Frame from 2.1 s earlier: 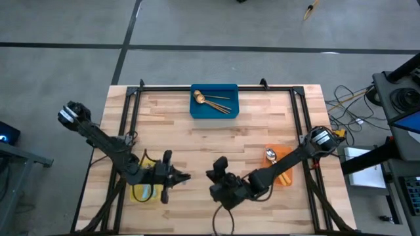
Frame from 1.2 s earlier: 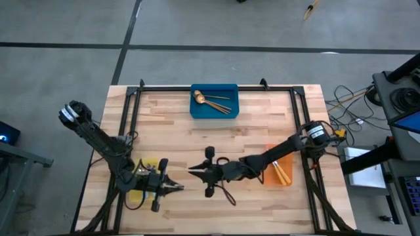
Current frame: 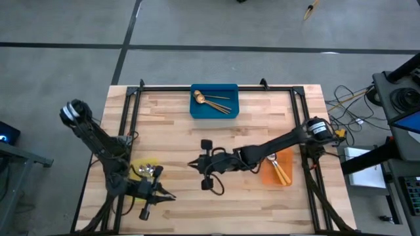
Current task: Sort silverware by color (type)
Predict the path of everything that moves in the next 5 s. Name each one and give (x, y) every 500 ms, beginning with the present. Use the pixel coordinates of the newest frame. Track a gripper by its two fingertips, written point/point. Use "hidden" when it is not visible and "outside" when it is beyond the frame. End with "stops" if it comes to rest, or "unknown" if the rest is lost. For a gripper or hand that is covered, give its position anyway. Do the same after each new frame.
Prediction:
spoon with light blue handle: hidden hidden hidden hidden hidden (173, 150) (173, 150) (173, 150) (171, 152) (162, 161) (164, 177)
robot's left gripper: (176, 199)/(176, 199) (171, 186)/(171, 186) (173, 174)/(173, 174) (173, 174)/(173, 174) (170, 164)/(171, 169) (165, 147)/(170, 155) (173, 146)/(178, 153) (175, 145)/(178, 150) (176, 147)/(177, 148) (165, 160)/(165, 161) (169, 177)/(169, 178)
robot's right gripper: (188, 163)/(188, 163) (178, 180)/(177, 175) (166, 184)/(165, 175) (164, 178)/(164, 177) (166, 167)/(166, 166) (172, 149)/(173, 148) (172, 149)/(172, 148) (172, 149)/(172, 148) (172, 152)/(175, 145) (203, 152)/(206, 144) (243, 154)/(245, 150)

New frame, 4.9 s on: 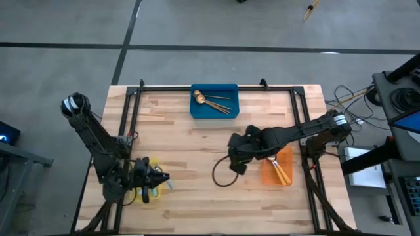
spoon with light blue handle: (164, 177) (163, 178) (161, 178) (153, 181) (149, 179) (146, 177) (145, 177) (144, 177) stops
robot's left gripper: (169, 176)/(169, 177) (167, 177)/(167, 178) (167, 177)/(167, 177) (158, 180)/(158, 181) (151, 179)/(151, 179) (150, 177)/(150, 177) (150, 177)/(150, 177) (148, 175)/(148, 176) (143, 174)/(144, 175) stops
robot's right gripper: (235, 151)/(238, 146) (269, 166)/(269, 166) (279, 165)/(279, 165) (279, 162)/(279, 162) (281, 165)/(281, 165) (277, 163)/(277, 163) (276, 159)/(276, 159) (278, 162)/(278, 162) (277, 162)/(277, 162) (255, 141)/(255, 141) (234, 132)/(234, 132)

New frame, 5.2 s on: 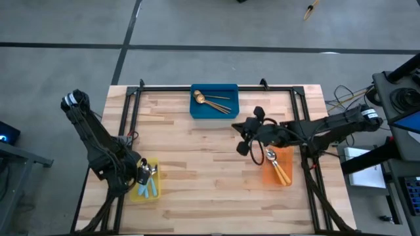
robot's left gripper: (144, 175)/(145, 175) (145, 176)/(146, 176) (146, 176)/(147, 176) (146, 177)/(146, 177) (146, 177)/(147, 178) (145, 179)/(149, 182) (146, 182)/(150, 184) (147, 178)/(152, 180) (146, 176)/(151, 179) (146, 175)/(151, 178) (148, 179)/(153, 182)
robot's right gripper: (232, 126)/(232, 126) (257, 146)/(257, 146) (256, 152)/(256, 152) (240, 151)/(240, 151) (231, 144)/(232, 144) (221, 151)/(221, 151) (215, 130)/(215, 130) (218, 109)/(218, 109) (218, 100)/(218, 100) stops

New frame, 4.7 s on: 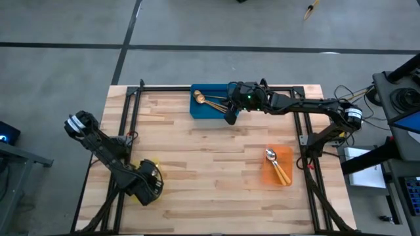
spoon with light blue handle: hidden hidden (148, 184) (147, 184) (152, 179) (159, 172) (162, 163) (161, 161) (148, 180) (146, 182) hidden
robot's left gripper: (147, 177)/(152, 180) (148, 179)/(153, 182) (150, 180)/(151, 181) (150, 181)/(151, 181) (147, 179)/(148, 180) (172, 171)/(172, 171) (184, 148)/(184, 149) (161, 161)/(162, 161) (142, 176)/(143, 176) (143, 179)/(144, 179) (148, 181)/(149, 181)
robot's right gripper: (219, 102)/(219, 102) (219, 102)/(219, 102) (219, 102)/(219, 102) (219, 102)/(219, 102) (219, 102)/(219, 102) (211, 115)/(211, 115) (205, 132)/(205, 132) (205, 129)/(205, 129) stops

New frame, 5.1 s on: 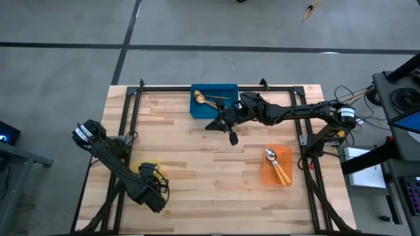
robot's left gripper: (148, 181)/(149, 181) (150, 179)/(152, 179) (149, 179)/(154, 180) (157, 176)/(159, 179) (168, 161)/(168, 165) (167, 160)/(167, 164) (166, 150)/(166, 154) (157, 141)/(157, 145) (158, 146)/(157, 150) stops
robot's right gripper: (205, 129)/(205, 129) (205, 129)/(205, 129) (205, 129)/(205, 129) (205, 129)/(205, 129) (210, 141)/(210, 141) (218, 151)/(218, 150) (237, 147)/(237, 147) (254, 146)/(254, 146) (259, 146)/(258, 146) (262, 144)/(262, 144) (263, 139)/(263, 139)

